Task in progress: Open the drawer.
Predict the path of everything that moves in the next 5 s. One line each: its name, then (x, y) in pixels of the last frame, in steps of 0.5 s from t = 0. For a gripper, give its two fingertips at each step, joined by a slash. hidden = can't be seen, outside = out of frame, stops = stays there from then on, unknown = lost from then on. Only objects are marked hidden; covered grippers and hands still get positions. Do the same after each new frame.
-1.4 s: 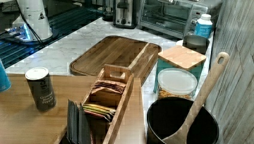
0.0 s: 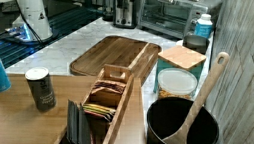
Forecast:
wooden drawer: hidden hidden hidden hidden hidden hidden hidden (63, 97) (71, 79) (75, 67) (75, 66)
black robot gripper: outside outside outside (80, 56)/(90, 46) (79, 66)/(90, 57) (77, 80)/(90, 70) (78, 79)/(92, 70) (80, 76)/(94, 66) (87, 61)/(99, 53) (91, 51)/(102, 44) (91, 50)/(103, 43)

